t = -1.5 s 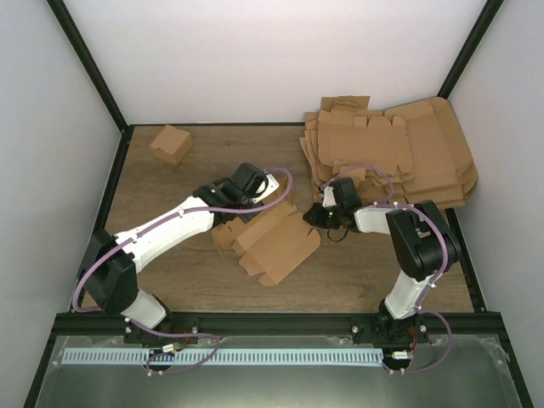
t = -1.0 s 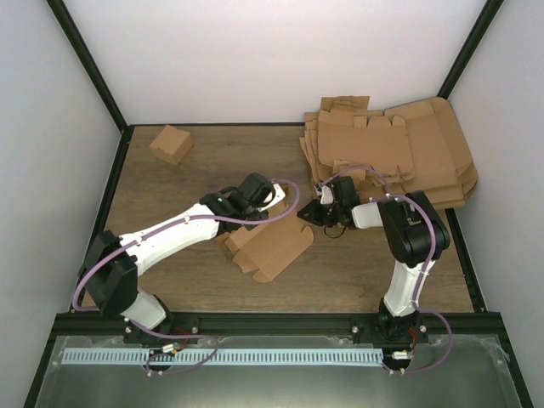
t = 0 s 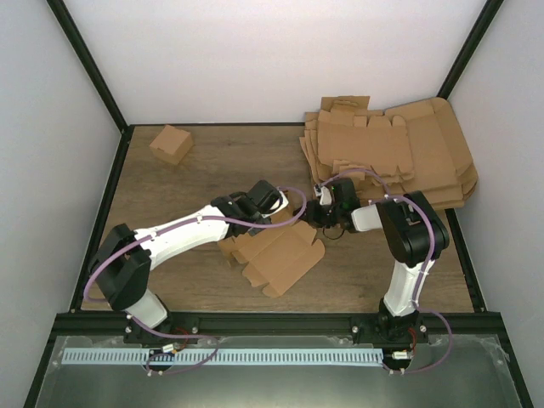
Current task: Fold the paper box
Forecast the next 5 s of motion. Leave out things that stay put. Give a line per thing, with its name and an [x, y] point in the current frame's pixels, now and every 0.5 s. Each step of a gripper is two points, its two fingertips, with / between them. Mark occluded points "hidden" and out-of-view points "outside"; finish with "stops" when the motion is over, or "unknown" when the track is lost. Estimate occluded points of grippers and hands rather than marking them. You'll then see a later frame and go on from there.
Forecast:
robot's right gripper: [295, 213]/[299, 215] [289, 222]/[293, 222] [281, 225]/[286, 224] [290, 224]/[295, 224] [292, 216]/[300, 216] [298, 211]/[308, 211] [295, 211]/[305, 209] [288, 211]/[298, 208] [299, 206]/[300, 206] [300, 211]/[301, 211] [306, 216]/[306, 216]

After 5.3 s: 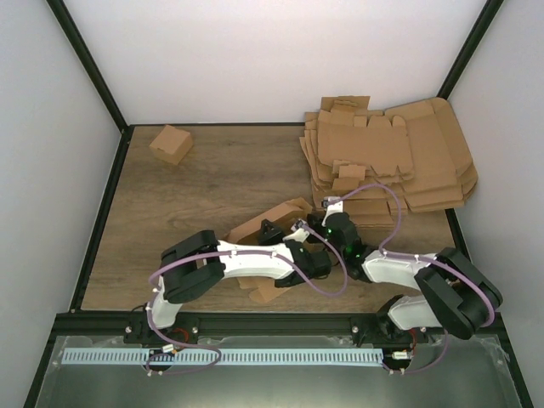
brown cardboard box blank: [275, 250] [286, 255] [296, 260] [295, 259] [295, 258] [299, 260] [307, 260] [314, 259] [316, 258] [316, 259] [311, 257]
robot's left gripper: [265, 221]/[266, 222] [268, 223]/[283, 238] [284, 216]/[309, 236] [253, 203]/[276, 208] [262, 221]/[280, 223] [269, 233]/[285, 236] [277, 234]/[294, 240] [283, 234]/[301, 238] [289, 232]/[305, 234] [289, 243]/[304, 245] [288, 240]/[303, 245]

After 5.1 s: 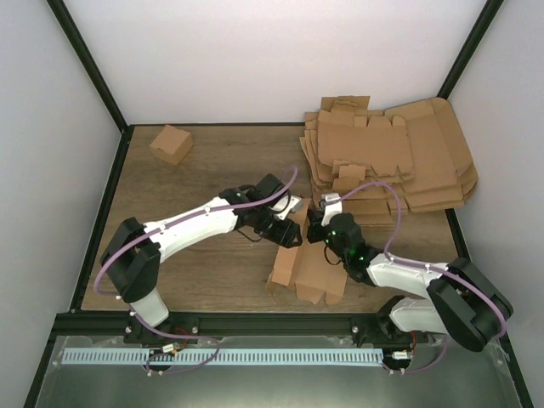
brown cardboard box blank: [309, 257] [276, 252] [272, 262] [274, 267] [278, 267] [277, 250] [273, 243] [273, 243] [275, 236] [274, 242] [273, 244]
robot's left gripper: [284, 236]/[300, 242] [256, 223]/[271, 228] [254, 226]/[267, 232] [256, 223]/[266, 231] [258, 228]/[261, 232] [256, 217]/[256, 218] [257, 211]/[258, 212] [256, 212]/[256, 212] [250, 203]/[250, 204] [251, 208]/[251, 208] [250, 213]/[250, 213]
robot's right gripper: [308, 211]/[308, 211] [291, 210]/[291, 210] [290, 218]/[290, 218] [290, 218]/[290, 218] [291, 218]/[291, 218] [289, 208]/[290, 208] [298, 210]/[298, 210] [294, 210]/[294, 210] [283, 197]/[283, 197] [285, 210]/[286, 211] [280, 212]/[280, 212]

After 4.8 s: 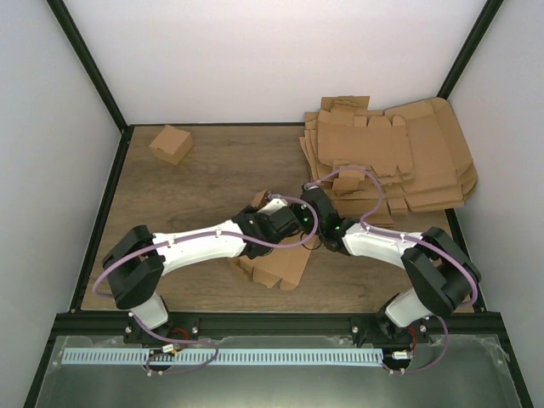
brown cardboard box blank: [273, 243] [274, 247] [275, 250] [274, 250] [272, 252] [272, 255] [276, 253] [279, 253] [280, 253] [280, 254] [282, 257]
robot's left gripper: [251, 211]/[252, 211] [245, 214]/[246, 214] [247, 214]/[247, 214] [247, 214]/[247, 215] [253, 218]/[253, 218] [257, 224]/[257, 225] [253, 225]/[254, 226] [257, 225]/[258, 226] [259, 224]/[259, 225] stops
robot's right gripper: [283, 212]/[283, 212] [279, 211]/[280, 211] [288, 204]/[289, 204] [289, 205]/[289, 205] [290, 223]/[290, 223] [287, 232]/[288, 232] [284, 235]/[290, 233] [308, 210]/[317, 209] [293, 183]/[299, 185] [285, 204]/[289, 204] [285, 218]/[289, 218]

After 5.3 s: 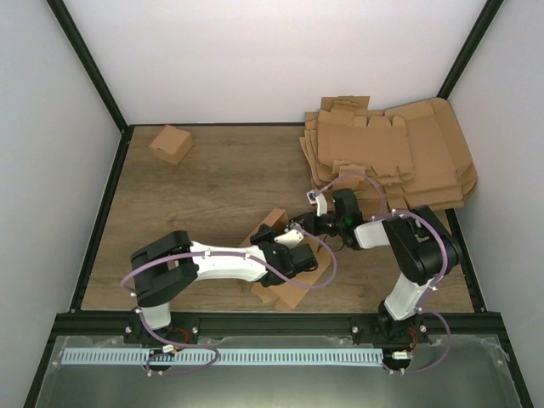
brown cardboard box blank: [284, 259] [285, 259] [287, 259] [287, 258] [285, 259] [273, 261] [267, 260] stops
robot's left gripper: [263, 226]/[264, 226] [264, 226]/[265, 227] [265, 227]/[266, 227] [265, 227]/[265, 227] [268, 226]/[270, 230] [275, 195]/[297, 214] [252, 188]/[274, 196] [260, 205]/[277, 212] [265, 210]/[279, 216] [268, 211]/[281, 216] [270, 214]/[282, 218]

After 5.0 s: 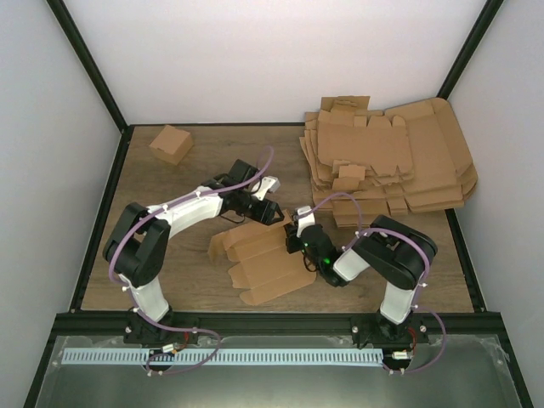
brown cardboard box blank: [264, 258] [265, 260] [267, 254] [270, 235] [275, 226] [279, 221] [279, 216] [275, 214] [263, 215] [255, 217] [254, 219]
robot's left gripper: [270, 214]/[282, 218] [271, 214]/[283, 219] [259, 199]/[276, 206] [212, 174]/[238, 182] [200, 193]/[230, 193] [221, 221]/[245, 214] [239, 224]/[248, 221] [249, 208]/[249, 208] [246, 196]/[246, 197] [238, 205]/[240, 205] [234, 206]/[243, 211]
robot's right gripper: [284, 223]/[291, 221] [287, 220]/[288, 220] [287, 217]/[288, 217] [300, 212]/[301, 212] [306, 206]/[307, 206] [316, 205]/[318, 206] [318, 204]/[319, 204] [307, 200]/[326, 209] [293, 216]/[320, 218] [284, 225]/[309, 218] [282, 190]/[308, 182]

